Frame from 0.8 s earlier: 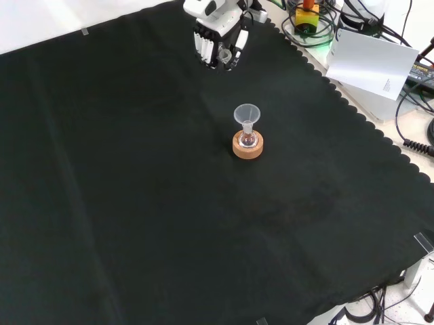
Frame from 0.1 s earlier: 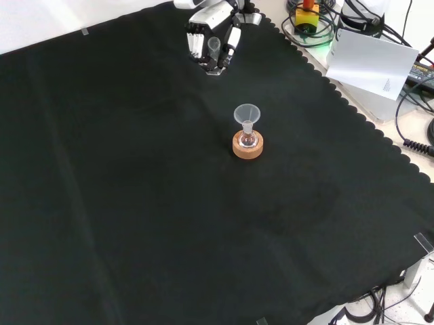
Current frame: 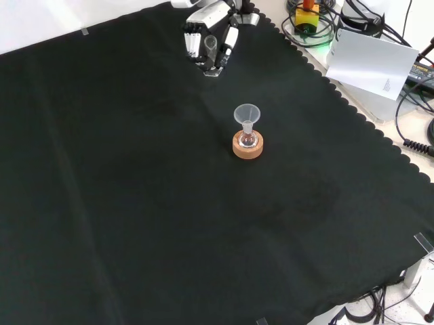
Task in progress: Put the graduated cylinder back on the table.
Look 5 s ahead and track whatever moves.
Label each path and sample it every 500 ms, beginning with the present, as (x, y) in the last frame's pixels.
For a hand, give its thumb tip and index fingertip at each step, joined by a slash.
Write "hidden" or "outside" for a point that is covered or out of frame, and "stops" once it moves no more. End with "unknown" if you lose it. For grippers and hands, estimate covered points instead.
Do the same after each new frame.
clear graduated cylinder: (212, 56) (194, 66) (174, 81) (168, 94) (161, 106) (156, 118) stops
five-fingered robot hand: (217, 68)/(207, 66) (199, 77)/(188, 77) (177, 93)/(167, 94) (171, 106)/(161, 106) (165, 118)/(156, 119) (159, 129)/(151, 130) (155, 133)/(146, 134) (157, 132)/(148, 134) (165, 128)/(145, 133) (168, 120)/(138, 128) (164, 97)/(126, 102)

